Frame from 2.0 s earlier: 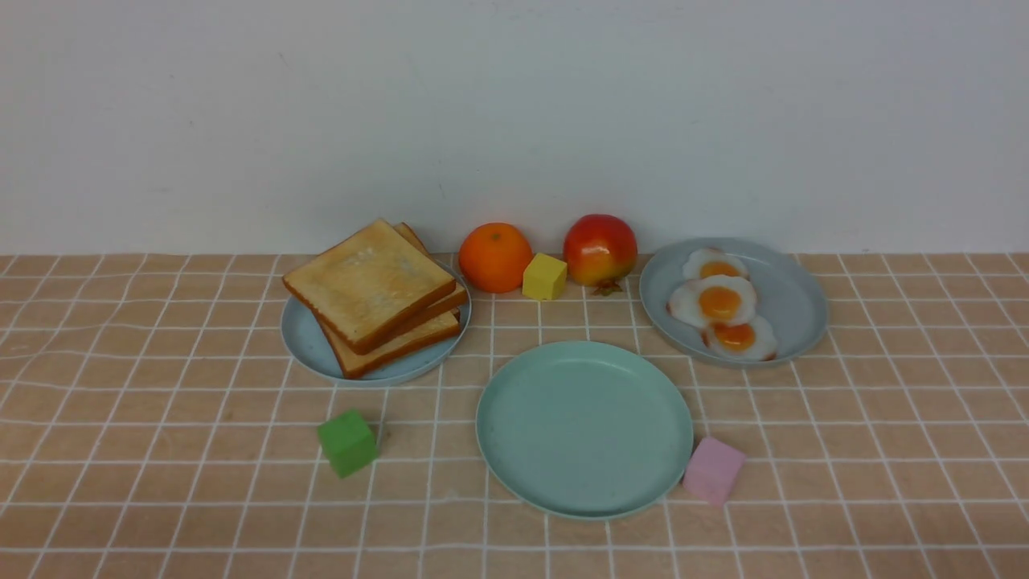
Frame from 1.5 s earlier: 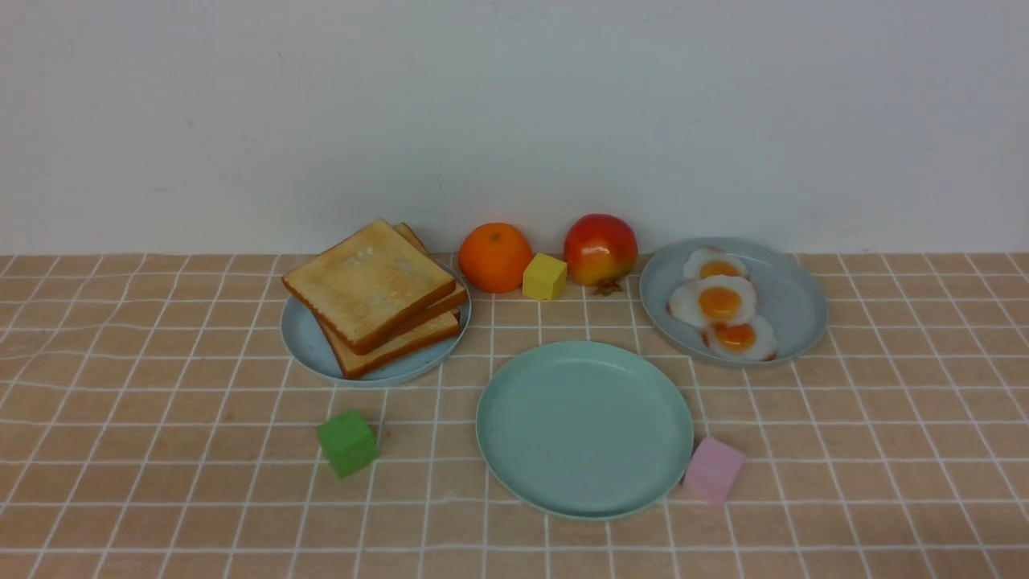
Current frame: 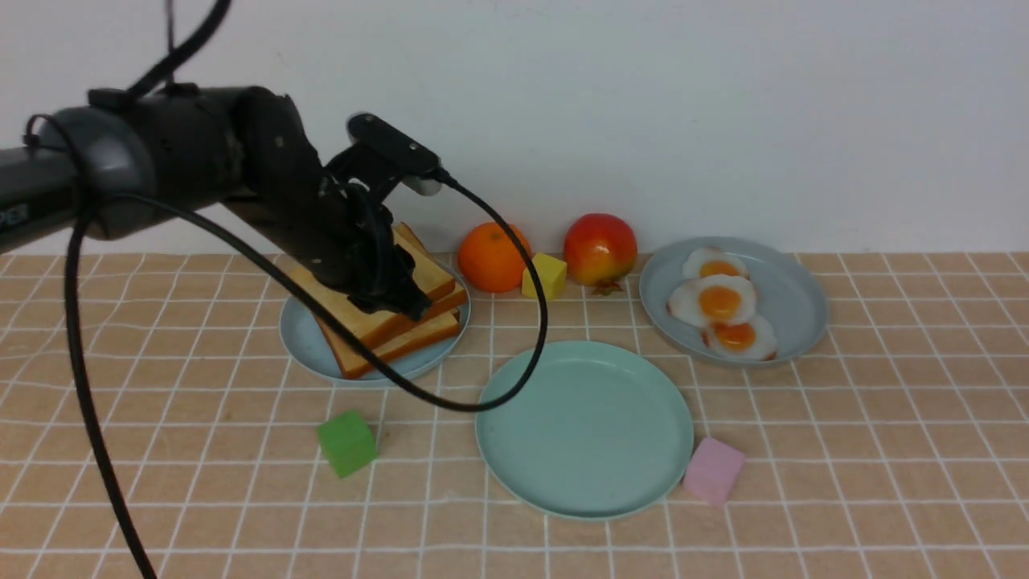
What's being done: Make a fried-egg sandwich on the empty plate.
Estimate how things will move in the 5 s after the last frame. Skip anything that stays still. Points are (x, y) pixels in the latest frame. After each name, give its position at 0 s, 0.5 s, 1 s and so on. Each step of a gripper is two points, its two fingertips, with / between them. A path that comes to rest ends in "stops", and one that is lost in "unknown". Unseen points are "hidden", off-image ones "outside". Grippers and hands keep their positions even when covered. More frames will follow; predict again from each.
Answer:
toast slice: (370, 285) (369, 284) (364, 275) (453, 310) (594, 395) (587, 424) (588, 434) stops
fried egg: (714, 301) (714, 301) (714, 301) (714, 301) (714, 301) (714, 301) (714, 301) (713, 301) (711, 302) (709, 302) (682, 324)
robot's left gripper: (387, 286)/(405, 301) (374, 297)/(405, 326) (388, 307)/(389, 307) (431, 278)/(432, 278) (619, 430)/(620, 431) (598, 418)/(610, 449) (561, 239)/(588, 256) (279, 375)/(279, 375) (281, 396)/(281, 396) stops
robot's right gripper: outside outside outside outside outside outside (934, 403)/(999, 390) (793, 284)/(837, 294) (734, 277)/(769, 291) (725, 281)/(758, 296) (729, 285)/(741, 291)

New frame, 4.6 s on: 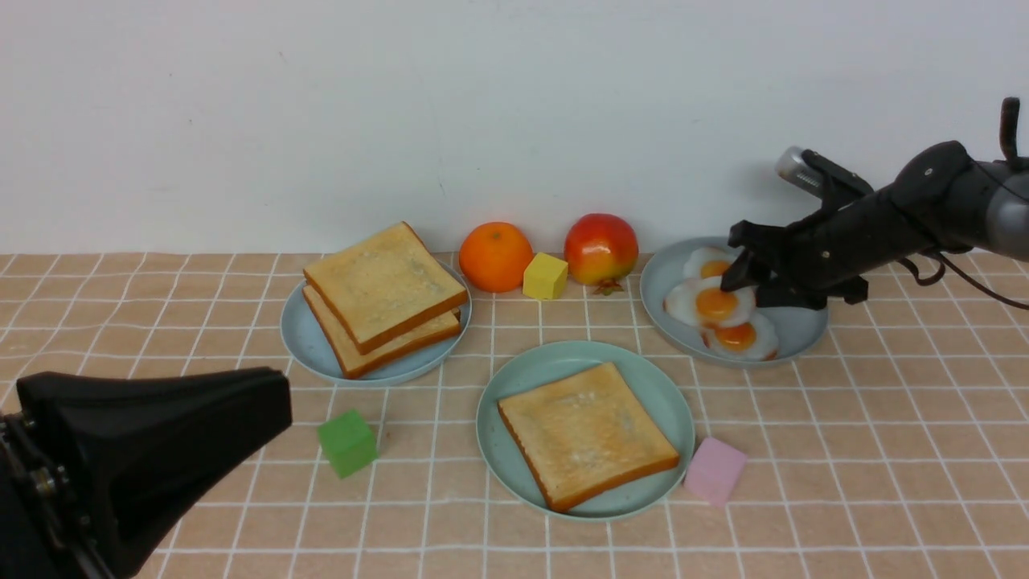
fried egg: (709, 302) (675, 330) (641, 357) (603, 386) (559, 418) (569, 423) (569, 423) (569, 423) (569, 423) (569, 423) hidden
toast slice: (386, 286) (386, 286) (386, 286) (386, 286) (386, 286) (386, 286) (386, 286) (386, 286) (385, 286) (383, 283) (462, 332)
robot's left gripper: (280, 396)/(281, 396) (280, 397)/(281, 397) (275, 404)/(276, 404) (266, 416)/(266, 416) (261, 413)/(262, 414) (259, 413)/(262, 415) (389, 478)/(393, 480) (447, 313)/(447, 313) (361, 308)/(384, 331) (370, 320)/(385, 334) (420, 266)/(425, 270)
robot's right gripper: (725, 281)/(756, 296) (728, 282)/(739, 288) (735, 218)/(742, 221) (602, 368)/(610, 370) (583, 385)/(590, 389) (591, 370)/(620, 385) (790, 316)/(792, 316) outside outside outside outside

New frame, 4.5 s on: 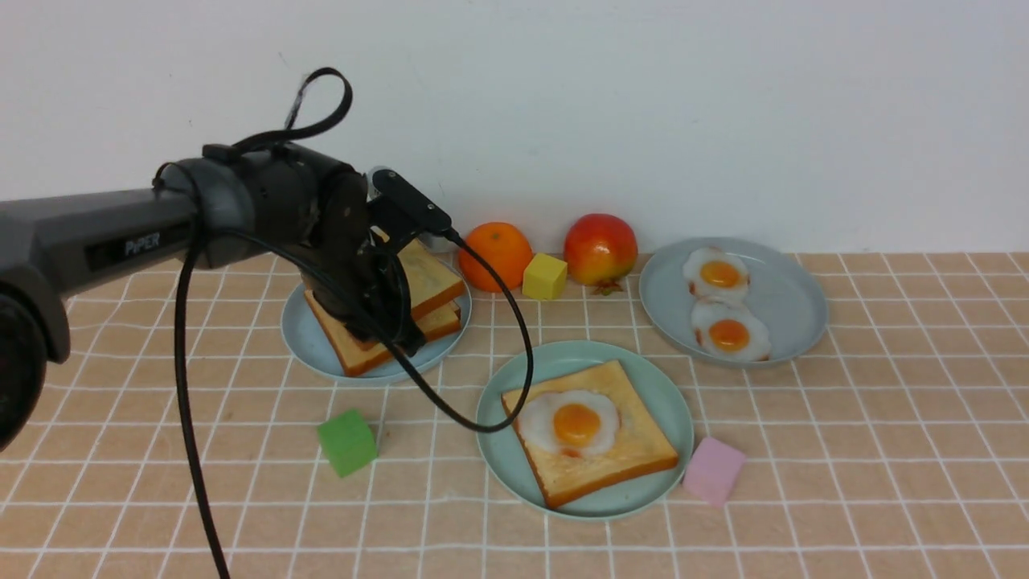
toast slice: (383, 283) (462, 332) (541, 381) (593, 415) stops
robot's left gripper: (370, 320)/(385, 334) (420, 266)/(425, 270) (577, 436)/(580, 443) (579, 463)/(582, 470) (574, 419)/(605, 467) (431, 128)/(431, 128) (275, 543)/(275, 543) outside outside stops

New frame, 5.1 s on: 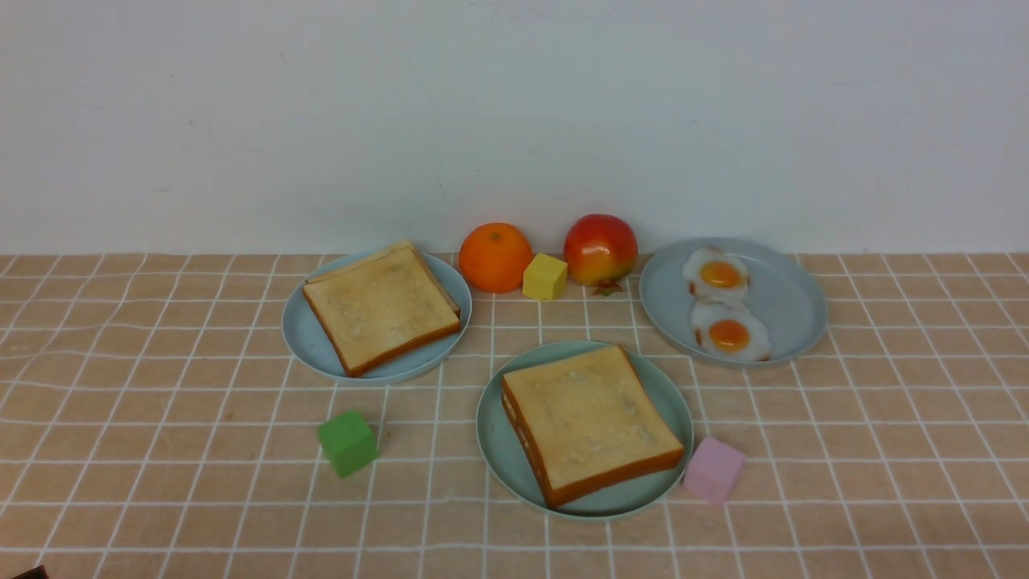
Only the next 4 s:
robot's left gripper: outside outside (236, 553)/(236, 553) outside outside stops

